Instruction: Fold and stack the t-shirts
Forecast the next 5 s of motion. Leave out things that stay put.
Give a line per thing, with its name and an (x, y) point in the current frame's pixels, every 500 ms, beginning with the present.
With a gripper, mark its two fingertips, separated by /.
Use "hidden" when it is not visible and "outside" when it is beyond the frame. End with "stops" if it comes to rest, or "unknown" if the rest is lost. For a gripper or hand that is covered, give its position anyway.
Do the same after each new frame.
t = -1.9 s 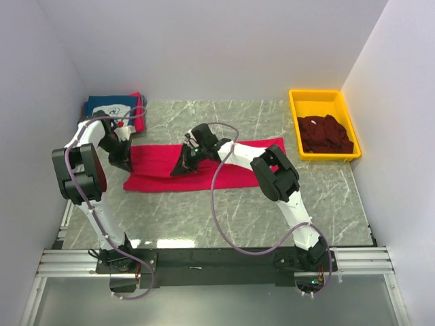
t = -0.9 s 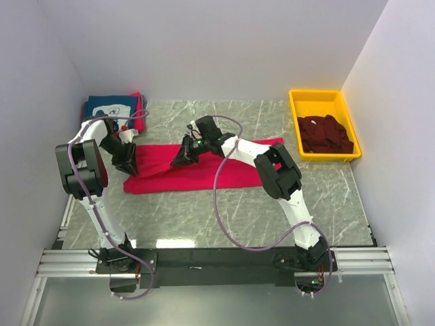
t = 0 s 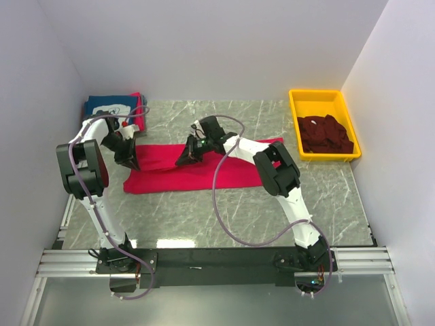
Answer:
red t-shirt: (207, 166) (207, 166) (207, 166) (207, 166) (208, 165) (209, 164) (210, 166) (215, 171) (224, 176) (222, 180) (218, 190)
robot's left gripper: (140, 170)/(140, 170) (142, 176)/(142, 176) (137, 171)/(142, 169) (154, 164)/(154, 164) (154, 168)/(154, 168) (146, 154)/(147, 154) (150, 176)/(150, 176) (155, 162)/(155, 162) (171, 134)/(174, 135) (174, 150)/(174, 150) (179, 151)/(179, 151)
robot's right gripper: (176, 165)/(176, 165) (179, 165)/(179, 165) (181, 172)/(187, 175) (170, 158)/(172, 159) (177, 170)/(179, 171) (234, 144)/(238, 143) (265, 171)/(269, 170) (267, 203)/(270, 200) (230, 204)/(233, 201) (247, 205)/(248, 205) (221, 226)/(222, 225)

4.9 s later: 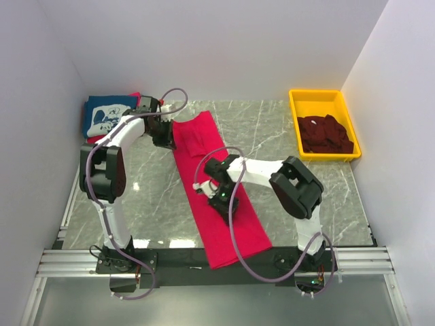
red t-shirt: (218, 190) (219, 190) (215, 173) (215, 173) (215, 173) (210, 167) stops
robot's left gripper: (177, 149)/(177, 149) (185, 157)/(185, 157) (190, 136)/(191, 136) (186, 145)/(186, 145) (189, 161)/(189, 161) (189, 151)/(189, 151) (190, 150)/(190, 150) (160, 117)/(177, 117) (161, 131)/(174, 151) (181, 214)/(178, 233) (183, 222)/(181, 230)
robot's right gripper: (228, 224)/(228, 223) (226, 195)/(227, 195) (239, 167)/(241, 167) (225, 151)/(226, 151) (221, 153)/(222, 154) (219, 147)/(220, 147) (222, 142)/(224, 143) (227, 115)/(240, 113) (237, 150)/(247, 129) (239, 242)/(235, 225) (233, 235)/(231, 226)

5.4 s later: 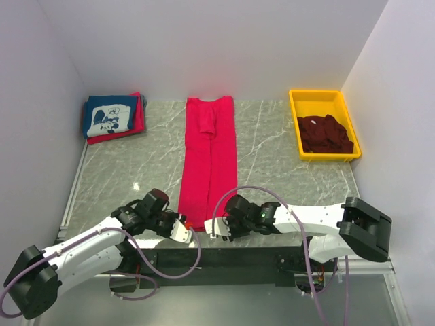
red t-shirt: (209, 166) (209, 166) (209, 161) (209, 153) (209, 146) (209, 142) stops
robot's left gripper: (183, 223)/(181, 232) (184, 223)/(181, 230) (185, 221)/(185, 221) (185, 187)/(185, 187) (185, 156)/(185, 156) (186, 143)/(186, 143) (184, 132)/(184, 140) (174, 134)/(177, 141) (172, 135)/(178, 138) (174, 137)/(180, 139) (175, 139)/(182, 140)
robot's right gripper: (231, 232)/(230, 227) (231, 229)/(231, 229) (232, 226)/(232, 226) (234, 195)/(234, 195) (231, 163)/(231, 163) (229, 145)/(229, 145) (229, 146)/(230, 135) (227, 140)/(230, 135) (225, 142)/(230, 140) (226, 137)/(234, 135) (227, 140)/(233, 139)

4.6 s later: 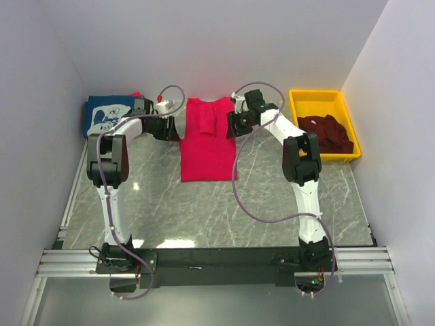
robot's left gripper: (174, 139)/(180, 140) (176, 140)/(182, 140) (178, 141)/(183, 142) (184, 140)/(184, 140) (189, 140)/(189, 140) (190, 137)/(190, 137) (189, 136)/(189, 136) (184, 138)/(191, 139) (172, 152)/(178, 157) (188, 174)/(190, 184) (189, 180)/(189, 183)
robot's right gripper: (227, 138)/(234, 136) (227, 141)/(233, 140) (228, 141)/(230, 141) (229, 141)/(229, 141) (234, 141)/(234, 141) (235, 140)/(235, 140) (236, 138)/(236, 138) (233, 137)/(240, 136) (240, 155)/(244, 154) (236, 173)/(242, 174) (237, 177)/(237, 178)

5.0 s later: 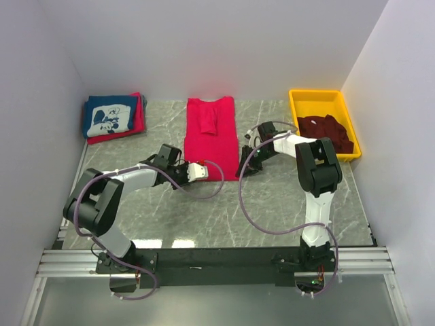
red t-shirt: (211, 140) (211, 146) (211, 150) (211, 150) (211, 150) (211, 150) (210, 146) (212, 151) (216, 177) stops
robot's left gripper: (189, 180)/(190, 184) (191, 195)/(191, 200) (188, 193)/(188, 201) (191, 194)/(190, 202) (193, 191)/(192, 199) (194, 189)/(193, 196) (193, 189)/(193, 189) (190, 174)/(190, 174) (188, 217)/(188, 217) (193, 158)/(193, 158) (197, 156)/(197, 156)
robot's right gripper: (236, 176)/(238, 177) (239, 185)/(245, 187) (240, 181)/(244, 176) (239, 187)/(240, 177) (240, 193)/(239, 184) (238, 189)/(237, 185) (237, 183)/(237, 183) (237, 168)/(237, 168) (242, 205)/(242, 205) (240, 163)/(240, 163) (238, 162)/(238, 162)

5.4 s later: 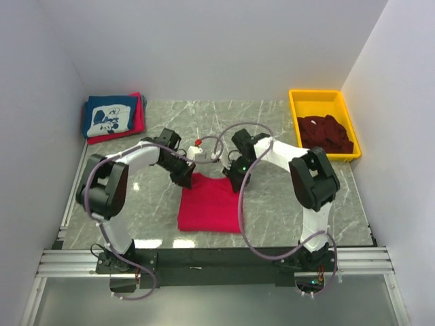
red t-shirt: (211, 204) (211, 210) (211, 215) (211, 215) (211, 215) (212, 214) (213, 213) (213, 210) (214, 208) (217, 203) (220, 199)
robot's left gripper: (191, 187)/(191, 187) (194, 181)/(196, 188) (210, 186)/(210, 195) (213, 193)/(213, 193) (215, 195)/(215, 195) (217, 189)/(217, 189) (219, 185)/(219, 185) (220, 180)/(220, 180) (219, 180)/(219, 180) (218, 175)/(217, 183) (215, 166)/(216, 179)
robot's right gripper: (235, 191)/(235, 191) (235, 168)/(237, 166) (219, 174)/(220, 175) (217, 176)/(217, 177) (209, 186)/(209, 186) (209, 192)/(209, 192) (209, 193)/(209, 193) (209, 193)/(209, 193) (210, 190)/(211, 191) (214, 182)/(219, 182) (222, 172)/(232, 170)

